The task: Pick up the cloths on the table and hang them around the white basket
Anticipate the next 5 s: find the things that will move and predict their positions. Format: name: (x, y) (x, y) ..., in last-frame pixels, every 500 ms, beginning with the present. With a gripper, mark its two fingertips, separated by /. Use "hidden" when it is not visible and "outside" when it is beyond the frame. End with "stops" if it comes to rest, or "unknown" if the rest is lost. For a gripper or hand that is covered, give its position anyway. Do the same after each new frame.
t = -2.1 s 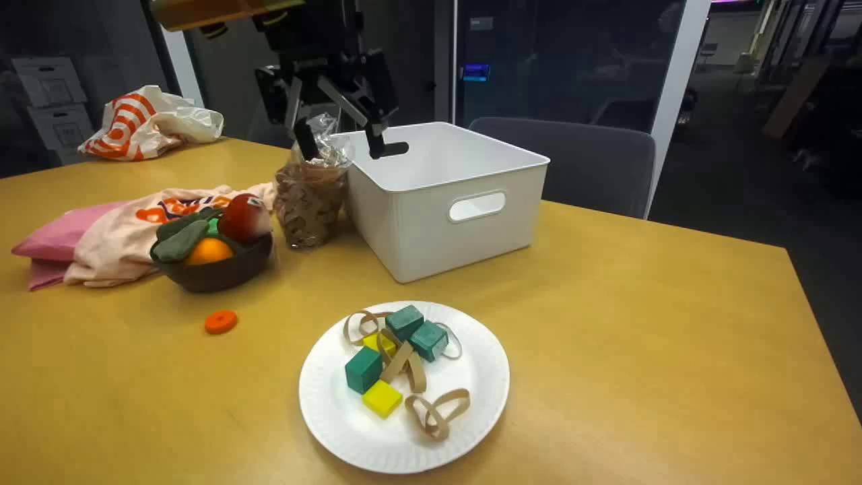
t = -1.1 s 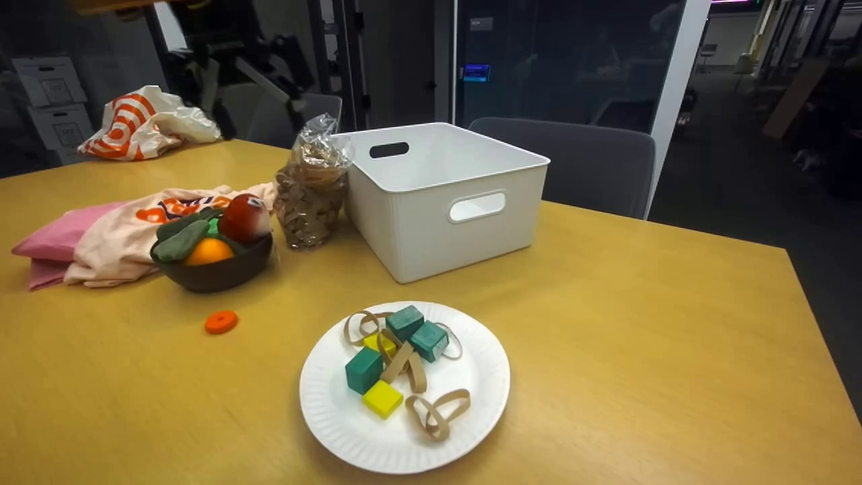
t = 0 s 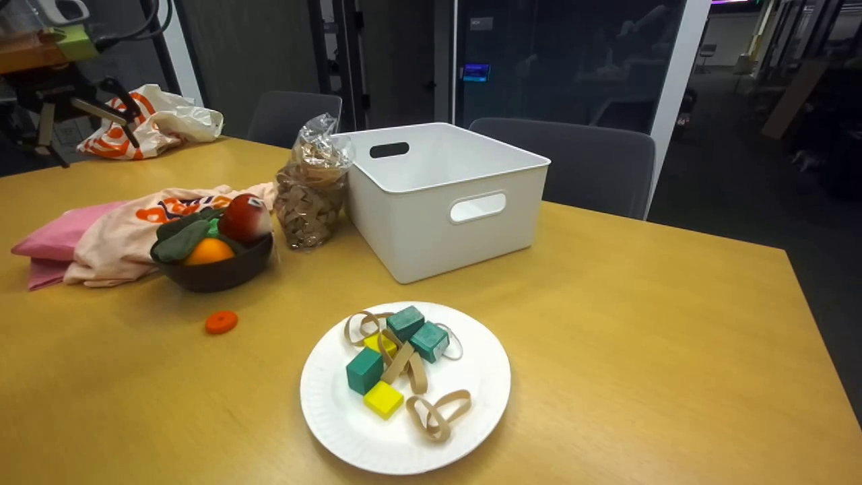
peach printed cloth: (159, 232) (159, 232) (159, 232) (159, 232) (159, 232) (159, 232) (159, 232) (159, 232) (161, 230) (170, 221) (198, 196)
pink cloth: (92, 238) (92, 238) (92, 238) (92, 238) (92, 238) (92, 238) (92, 238) (92, 238) (92, 238) (95, 236) (121, 222)
gripper: (134, 145)/(70, 163) (135, 161)/(72, 177) (146, 169)/(87, 181) (181, 167)/(133, 173) (207, 174)/(170, 177) (201, 174)/(164, 178) (217, 194)/(184, 198) (214, 209)/(200, 209) (206, 204)/(204, 204) (202, 172)/(199, 172) (220, 127)/(217, 126)

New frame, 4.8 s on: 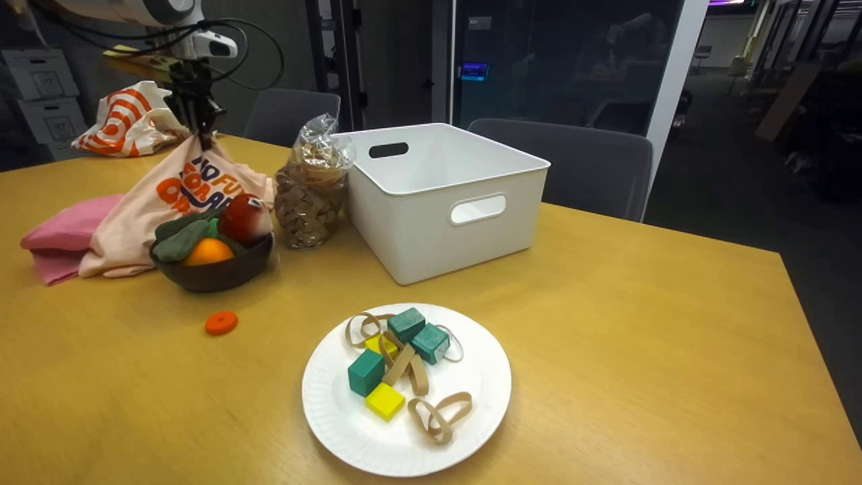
peach printed cloth: (181, 210) (223, 175) (228, 193) (229, 199) (229, 199) (229, 200) (229, 200) (230, 196) (234, 183) (241, 166) (291, 140)
pink cloth: (102, 230) (148, 209) (155, 214) (156, 216) (156, 216) (156, 216) (156, 216) (156, 215) (160, 214) (177, 209) (181, 209)
gripper: (208, 148)/(204, 147) (237, 99)/(234, 97) (257, 78)/(254, 76) (249, 135)/(227, 128) (266, 169)/(234, 168) (274, 176)/(247, 178) (267, 182)/(258, 183) (252, 180)/(250, 180) (243, 149)/(241, 149) (259, 106)/(257, 106) (296, 85)/(294, 84)

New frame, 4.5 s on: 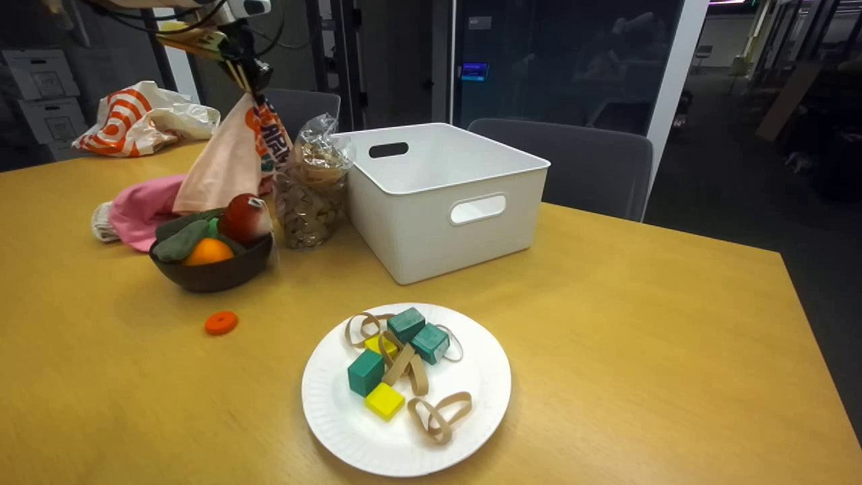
peach printed cloth: (241, 164) (294, 139) (348, 113) (378, 106) (376, 124) (378, 144) stops
gripper: (262, 104)/(260, 103) (298, 84)/(296, 83) (343, 50)/(341, 50) (381, 38)/(379, 38) (375, 86)/(374, 86) (375, 98)/(370, 101) (334, 98)/(316, 99) (276, 137)/(250, 137) (231, 168)/(195, 169) (215, 196)/(169, 205) (191, 193)/(140, 199)

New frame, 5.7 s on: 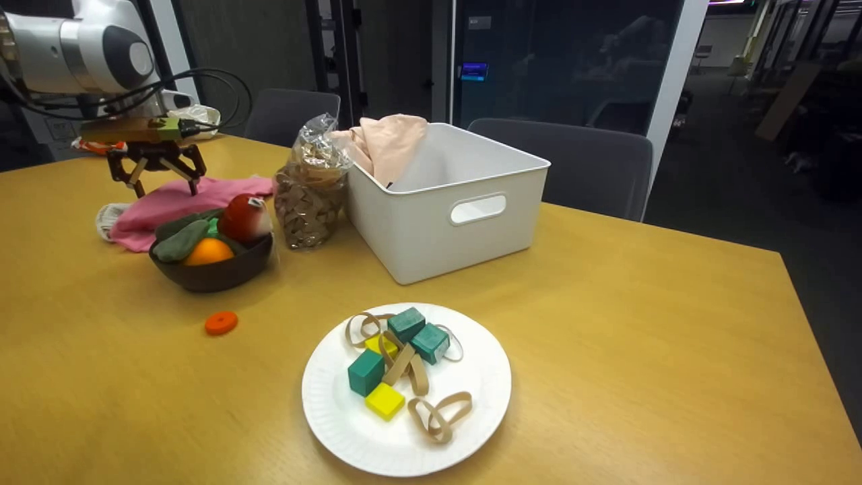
pink cloth: (181, 210) (180, 212) (178, 212) (176, 212) (176, 212) (176, 212) (183, 201) (189, 189) (196, 175) (228, 135) (287, 88)
off-white cloth: (163, 212) (163, 212) (161, 212) (160, 212) (160, 212) (160, 212) (162, 211) (163, 210) (172, 207) (189, 203) (195, 202)
gripper: (194, 195)/(145, 199) (189, 205)/(164, 208) (178, 203)/(173, 203) (180, 200)/(164, 201) (191, 191)/(149, 190) (196, 193)/(165, 192) (185, 193)/(180, 192) (187, 182)/(185, 181) (209, 134)/(207, 134) (235, 76)/(233, 75) (278, 17)/(277, 16)

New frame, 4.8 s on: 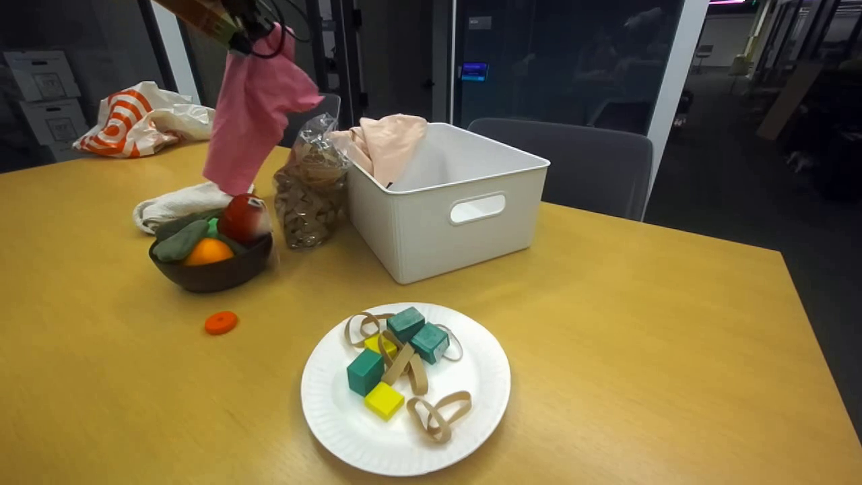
pink cloth: (256, 105) (331, 64) (389, 53) (437, 78) (471, 108) (477, 143) (492, 144) (488, 151) (485, 158) (482, 163) (481, 166)
gripper: (256, 38)/(254, 37) outside outside outside (481, 28)/(481, 25) (484, 83)/(484, 81) (501, 81)/(500, 75) (502, 83)/(497, 50) (472, 48)/(461, 2) (422, 21)/outside (333, 24)/outside

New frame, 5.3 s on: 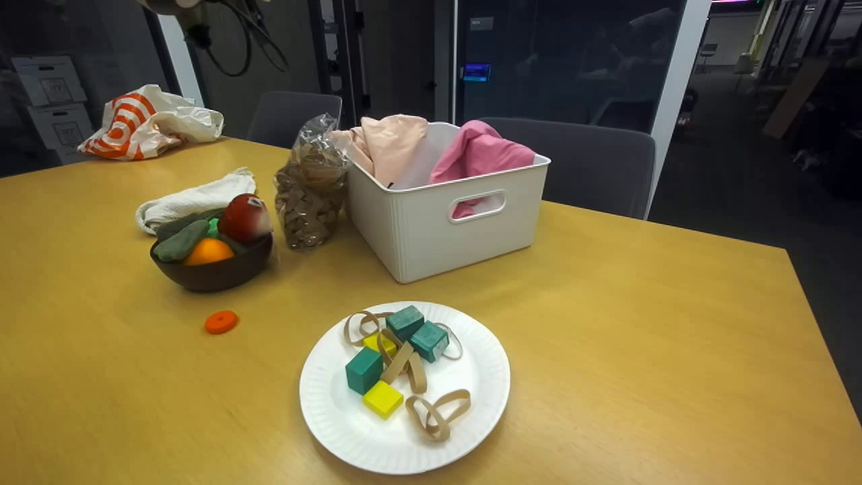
off-white cloth: (195, 202) (195, 202) (195, 202) (194, 203) (190, 203) (186, 203) (175, 208) (171, 209) (167, 210) (180, 197) (201, 172)
gripper: (264, 40)/outside (223, 104)/(200, 72) (224, 162)/(193, 144) (226, 196)/(188, 192) (218, 202)/(175, 211) (195, 192)/(151, 198) (184, 213)/(139, 219) (164, 221)/(123, 222) (156, 215)/(144, 215) (163, 191)/(160, 191) (184, 143)/(182, 142)

